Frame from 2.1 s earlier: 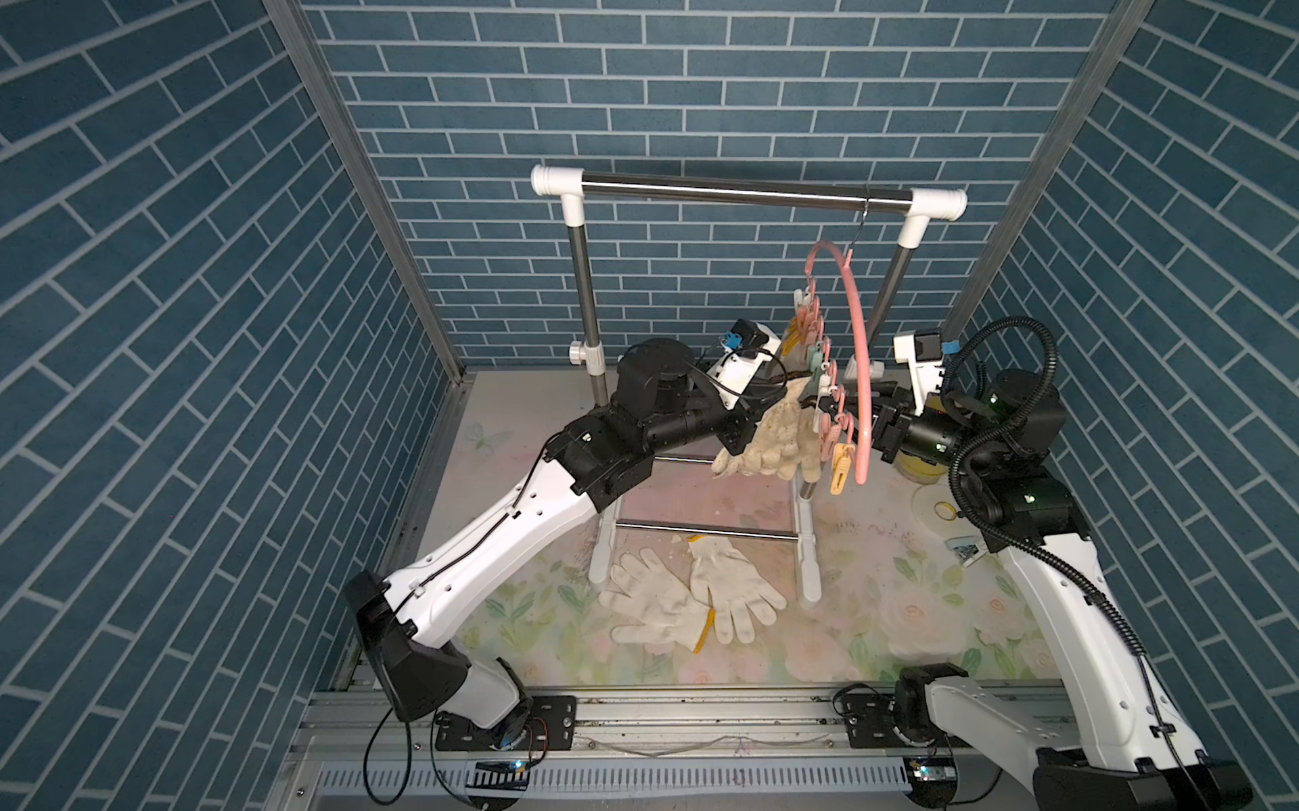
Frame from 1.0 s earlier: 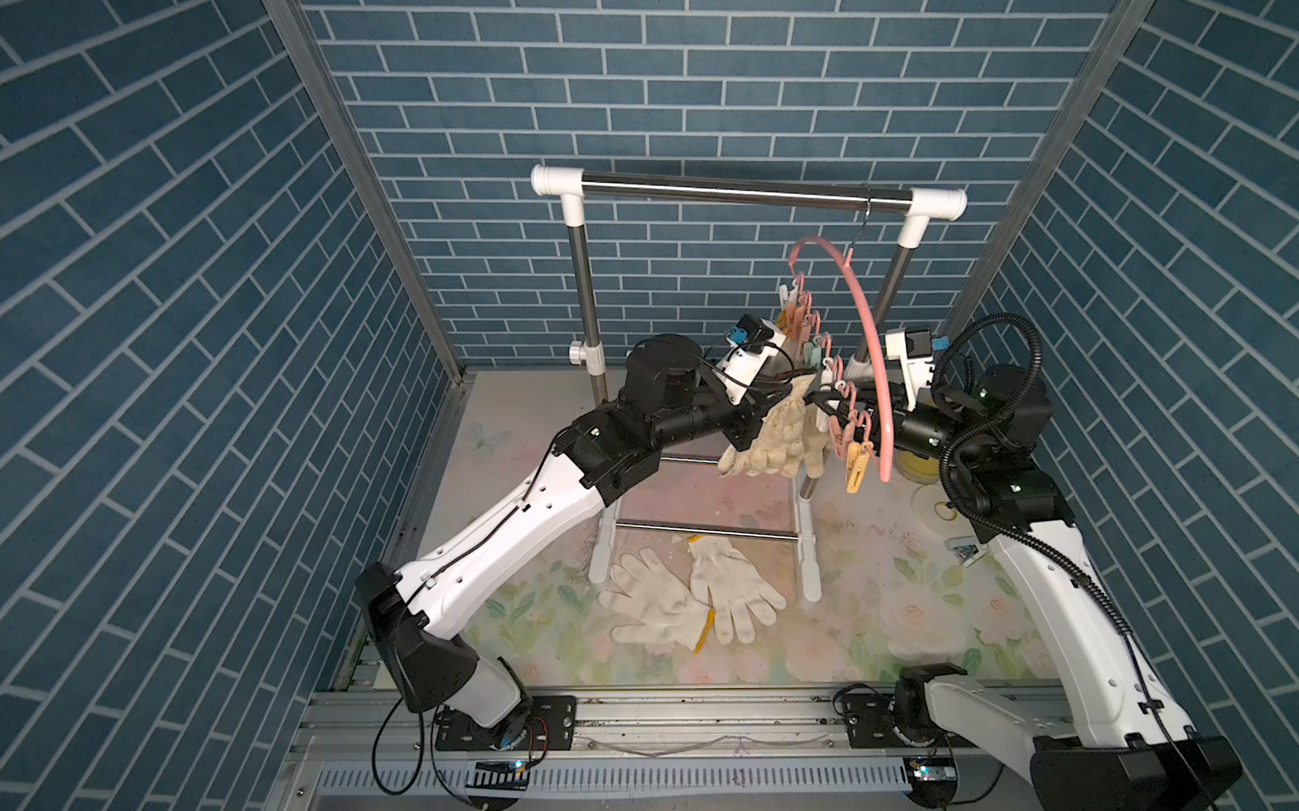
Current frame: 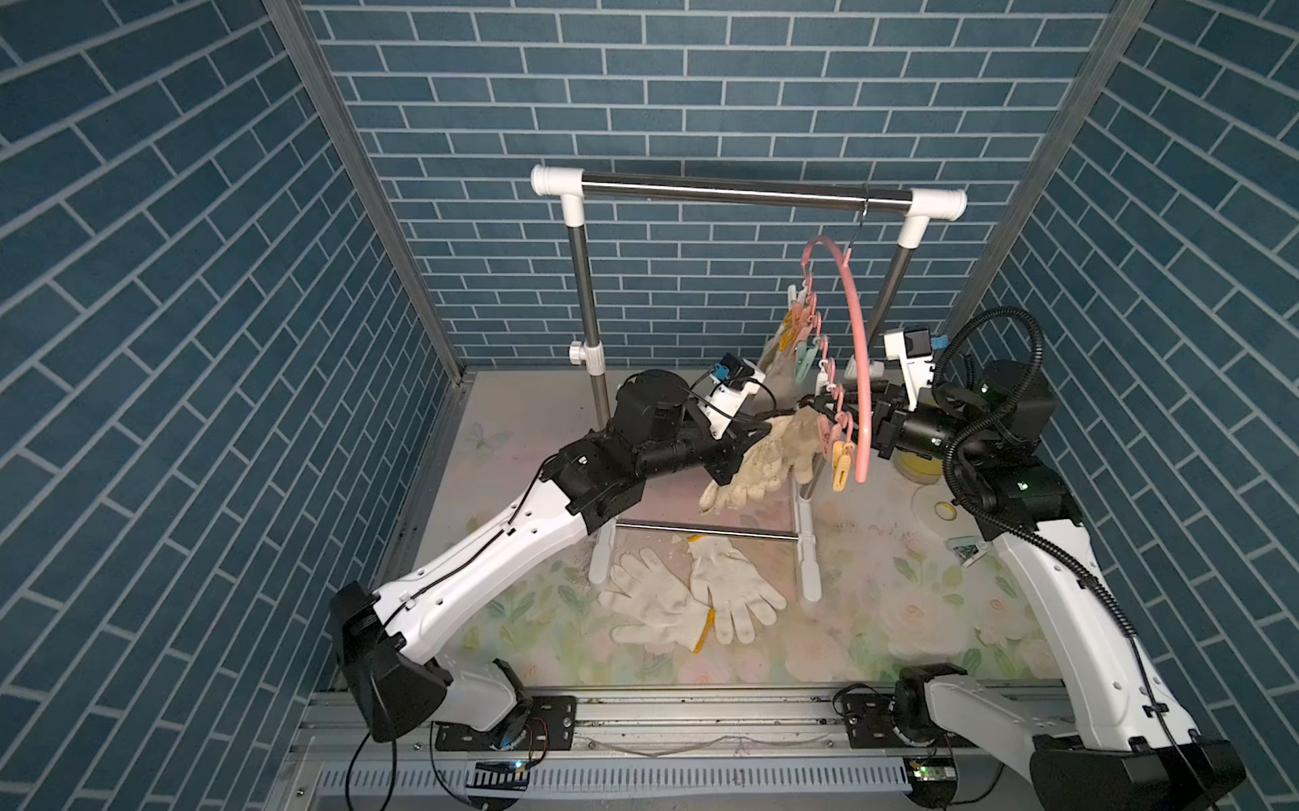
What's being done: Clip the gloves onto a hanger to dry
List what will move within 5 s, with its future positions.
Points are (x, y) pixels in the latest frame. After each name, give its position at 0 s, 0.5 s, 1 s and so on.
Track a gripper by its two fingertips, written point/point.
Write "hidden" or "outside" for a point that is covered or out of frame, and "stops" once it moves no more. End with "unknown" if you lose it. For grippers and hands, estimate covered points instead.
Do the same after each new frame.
pink clip hanger: (834, 357) (818, 359) (804, 353) (808, 353) (812, 353) (814, 354) (814, 353) (815, 357) (818, 359) stops
white glove with yellow cuff: (779, 363) (816, 355) (834, 355) (831, 356) (828, 357) (830, 356) (836, 354) (822, 358) (810, 361) (801, 363) (796, 365)

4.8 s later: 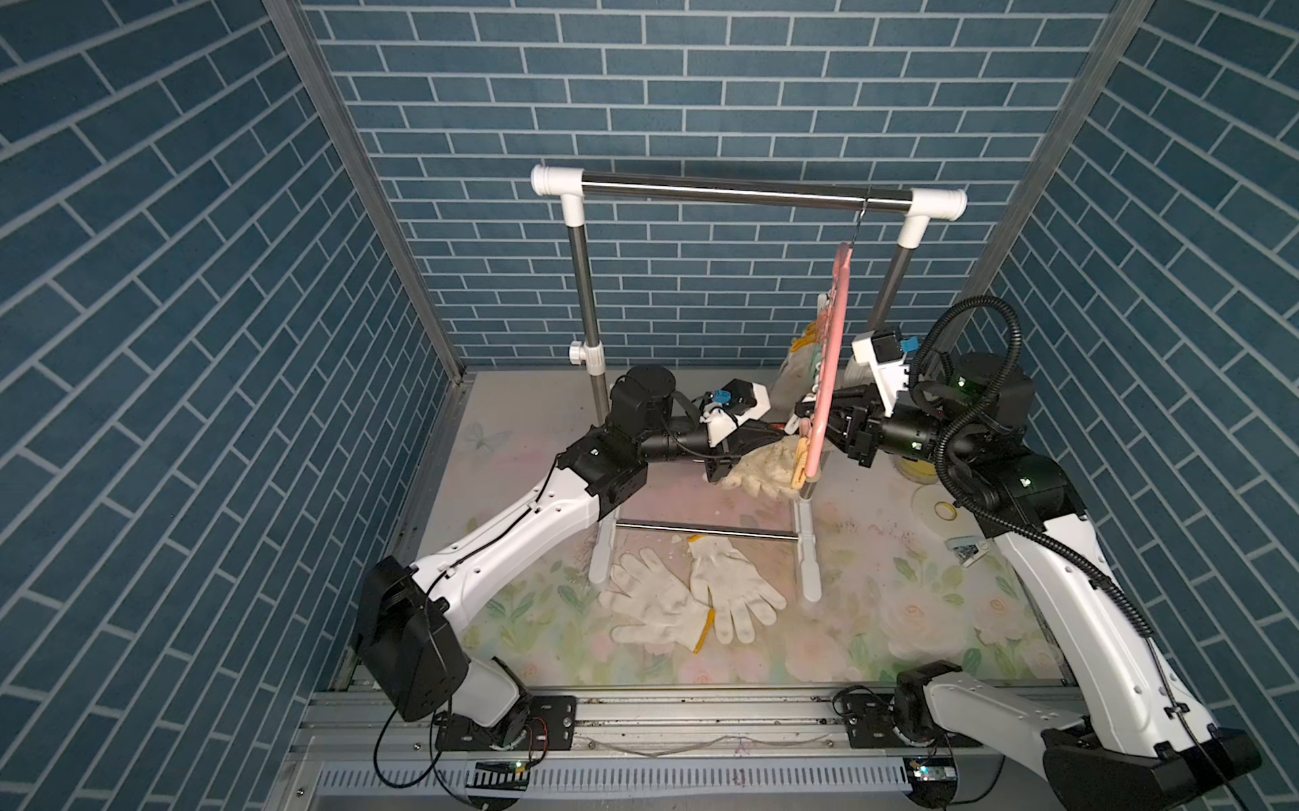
white glove with yellow cuff: (798, 365) (794, 365) (796, 365) (814, 365) (824, 365) (810, 363) (802, 363) (798, 371) stops
left gripper: (792, 430)/(792, 436) (788, 425)/(788, 431) (792, 426)/(792, 432) (796, 428)/(796, 434) (794, 430)/(794, 436) (792, 428)/(792, 438) (773, 414)/(775, 448) (717, 405)/(733, 434) (713, 487)/(717, 508) (709, 569)/(701, 582) (708, 617)/(693, 626)
right gripper: (808, 399)/(806, 412) (811, 399)/(809, 412) (810, 399)/(808, 412) (806, 401)/(804, 414) (804, 401)/(802, 414) (808, 401)/(806, 414) (814, 389)/(808, 422) (885, 383)/(850, 399) (876, 429)/(852, 442) (866, 475)/(854, 485) (859, 505)/(853, 513)

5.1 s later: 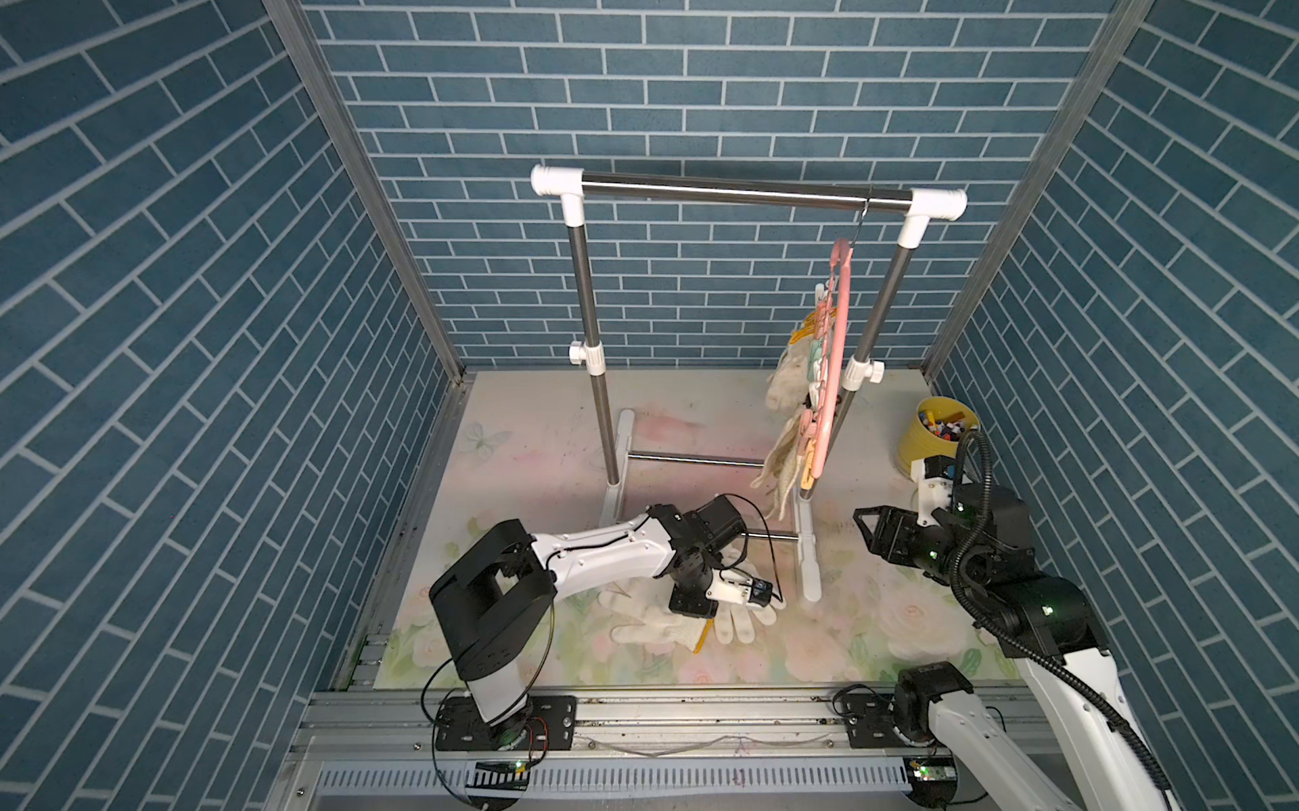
pink clip hanger: (826, 359) (830, 359) (833, 359) (837, 358) (841, 357) (844, 356) (847, 354) stops
white glove with black cuff: (783, 464) (787, 464) (791, 464) (798, 464) (804, 464) (809, 464) (813, 464) stops
white glove with yellow cuff: (656, 604) (656, 605) (656, 606) (656, 608) (656, 608) (656, 608) (656, 608) (656, 608) (662, 606) (682, 591) (711, 579)
white glove with yellow cuff: (792, 367) (789, 367) (785, 367) (781, 368) (777, 368) (773, 368) (770, 368) (766, 369) stops
left gripper: (708, 616)/(694, 626) (708, 617)/(694, 627) (708, 618)/(694, 629) (710, 620)/(695, 630) (710, 608)/(692, 614) (709, 609)/(688, 626) (708, 620)/(686, 655) (708, 629)/(687, 677) (711, 625)/(698, 655) (719, 593)/(716, 603) (744, 555)/(745, 561)
right gripper: (859, 507)/(852, 515) (859, 507)/(852, 515) (859, 507)/(852, 515) (860, 506)/(854, 514) (862, 506)/(856, 514) (862, 507)/(855, 516) (860, 508)/(854, 516) (859, 508)/(853, 516) (859, 508)/(854, 518) (846, 521)/(838, 538) (821, 542)/(809, 566)

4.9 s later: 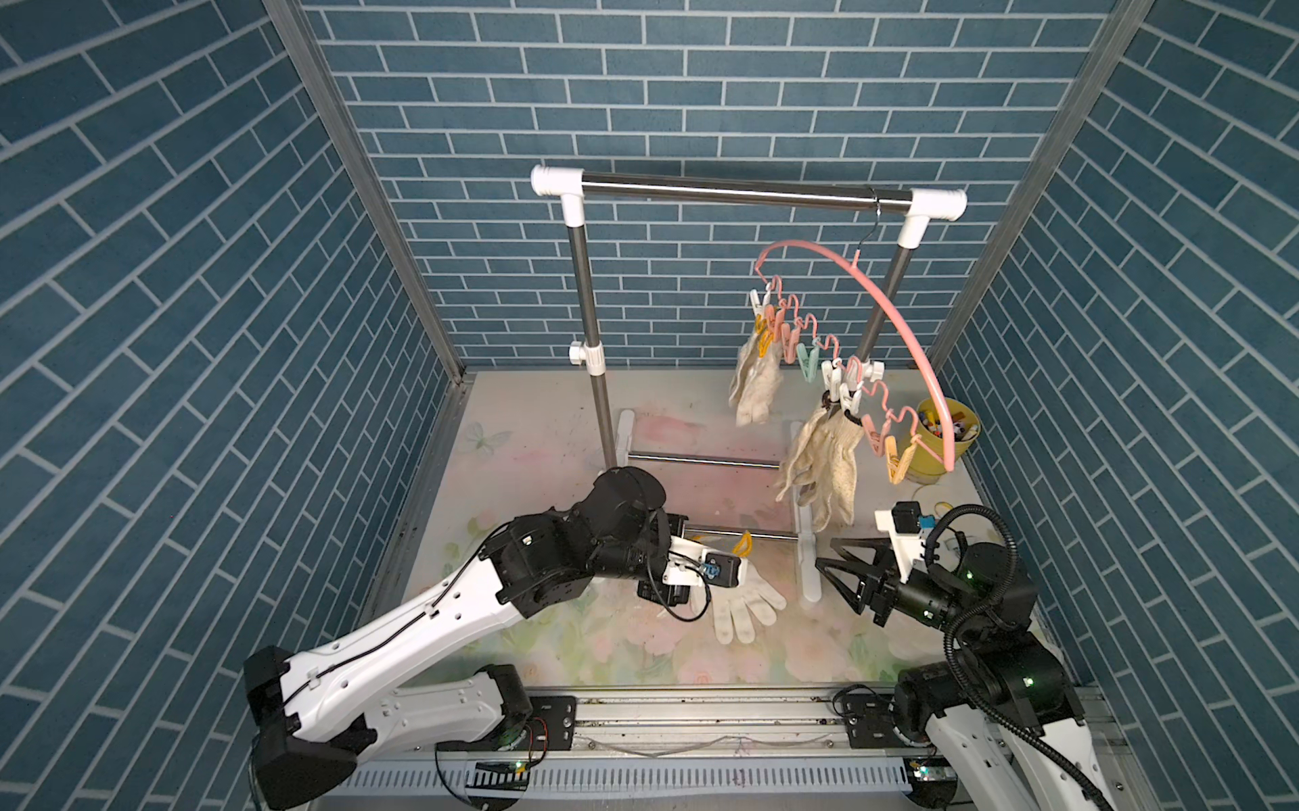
white glove with yellow cuff: (700, 570) (739, 604) (745, 600) (736, 594) (724, 595) (714, 597) (714, 593) (714, 588) (725, 575) stops
left gripper: (733, 549)/(735, 556) (773, 570)/(773, 576) (777, 566)/(777, 572) (773, 560)/(773, 566) (758, 560)/(758, 566) (743, 559)/(743, 568) (735, 546)/(735, 569) (727, 533)/(727, 569) (734, 536)/(734, 571) (739, 540)/(740, 559) (745, 545)/(747, 551)
right gripper: (830, 541)/(816, 564) (796, 543)/(790, 574) (790, 537)/(786, 576) (777, 533)/(777, 575) (762, 531)/(764, 574) (750, 533)/(752, 575) (748, 540)/(749, 569) (746, 548)/(746, 562) (747, 544)/(747, 552) (749, 538)/(749, 546) (761, 519)/(749, 554)

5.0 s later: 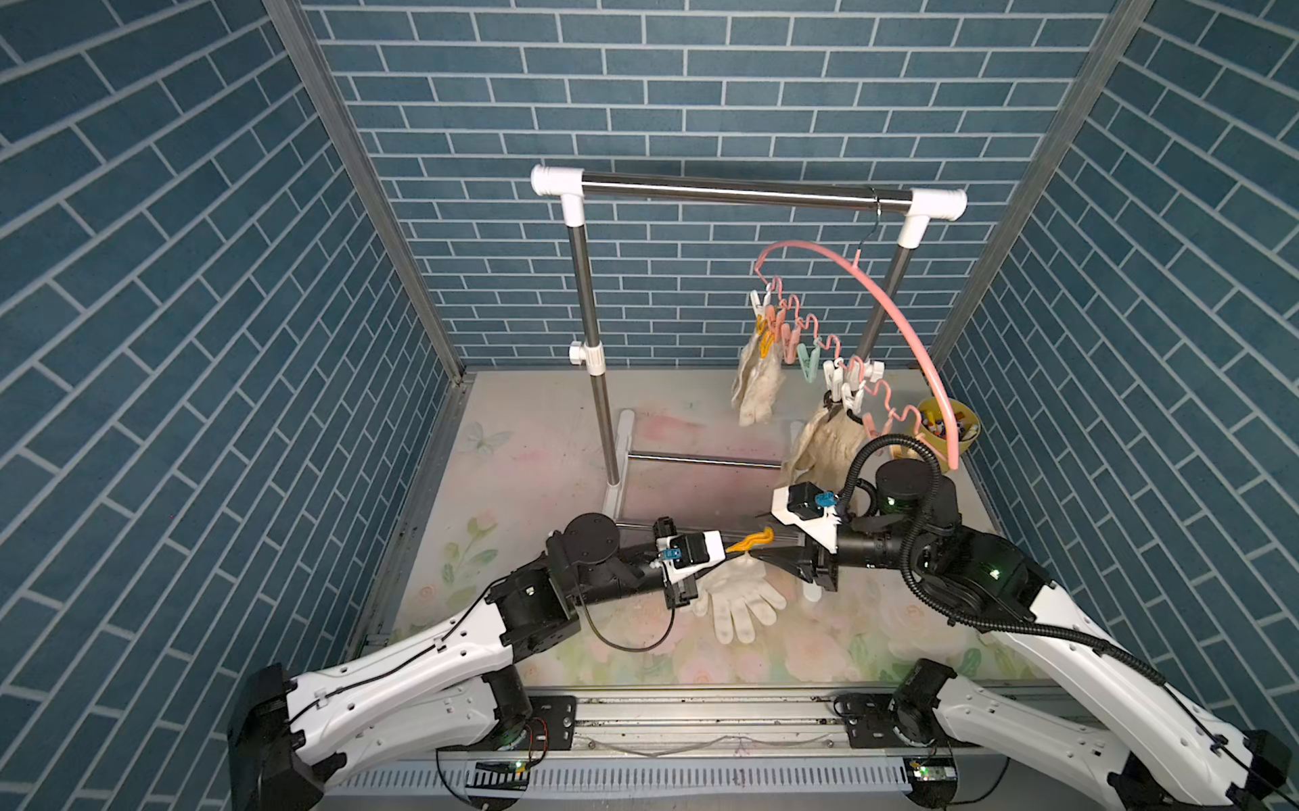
pink clip hanger: (852, 349) (852, 349) (852, 349) (853, 349) (854, 349) (854, 349) (843, 354) (826, 358) (811, 354) stops
white glove with black cuff: (824, 462) (824, 462) (824, 462) (826, 462) (826, 462) (825, 462) (806, 463) (789, 464) (776, 451) stops
white glove with yellow cuff: (731, 568) (730, 530) (743, 498) (737, 476) (743, 468) (741, 468) (746, 467) (740, 472) (713, 461) stops
white glove with yellow cuff: (757, 373) (757, 373) (757, 373) (757, 373) (757, 373) (756, 373) (766, 367) (792, 367) (827, 365) (849, 365) (850, 365)
left gripper: (745, 545)/(747, 551) (749, 502)/(751, 508) (760, 467)/(762, 473) (747, 442)/(750, 448) (755, 436)/(757, 442) (758, 435)/(760, 441) (765, 427)/(767, 433) (763, 433)/(766, 439) (736, 418)/(738, 424) stops
right gripper: (761, 519)/(749, 554) (804, 514)/(792, 542) (834, 561)/(828, 569) (852, 564)/(848, 572) (873, 543)/(866, 549) (865, 485)/(860, 491) (832, 507)/(828, 517) (861, 500)/(855, 509) (849, 457)/(841, 466) (826, 421)/(818, 433) (785, 410)/(777, 420)

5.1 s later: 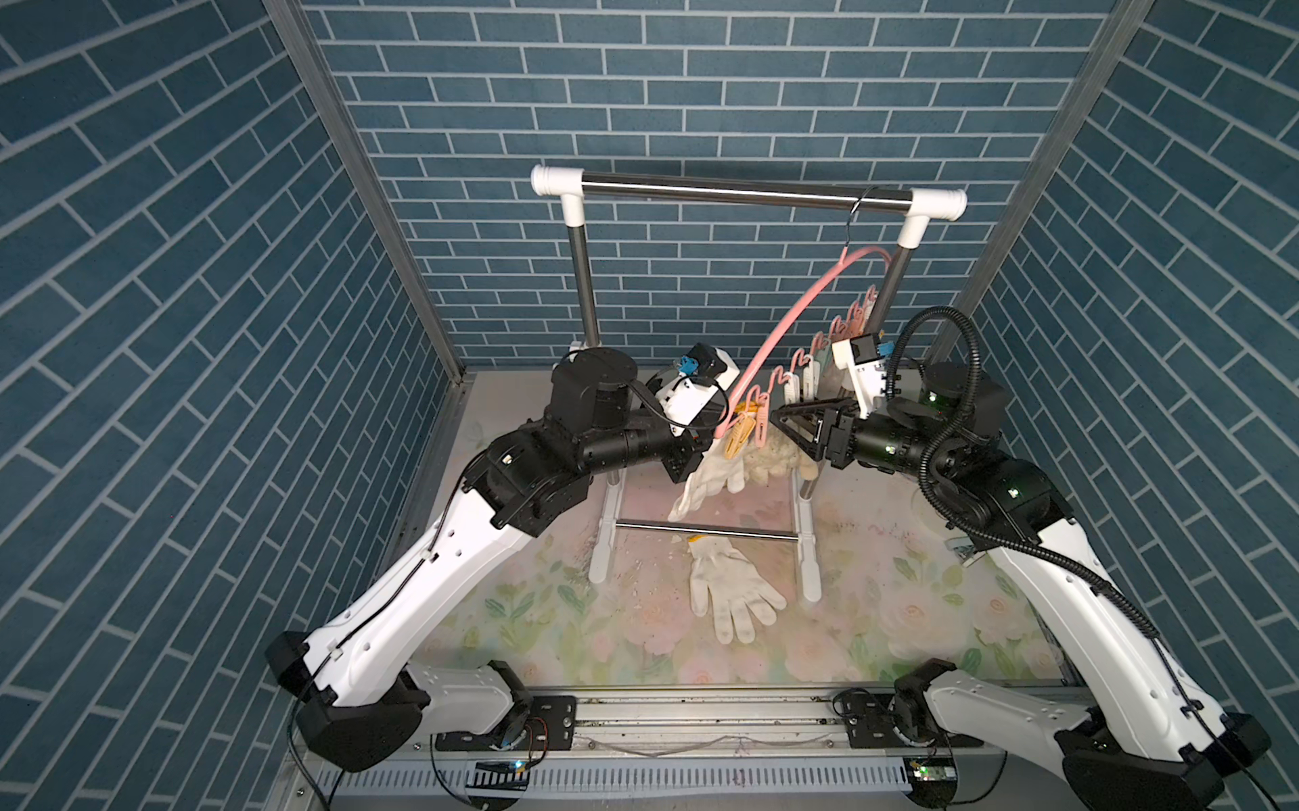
white glove with yellow cuff: (712, 462) (714, 462) (714, 462) (714, 461) (714, 460) (714, 460) (713, 459) (713, 459) (713, 462) (717, 487) (724, 501)
white glove with yellow cuff: (850, 365) (848, 364) (852, 364) (851, 364) (847, 363) (850, 362) (852, 361) (855, 359) (857, 358) (837, 351) (792, 343)
left gripper: (739, 414)/(741, 420) (741, 414)/(743, 420) (741, 414)/(743, 420) (740, 413)/(742, 419) (739, 411)/(741, 417) (739, 410)/(741, 416) (739, 410)/(741, 416) (739, 410)/(741, 416) (740, 414)/(742, 420) (747, 444)/(749, 450) (750, 456)/(751, 462)

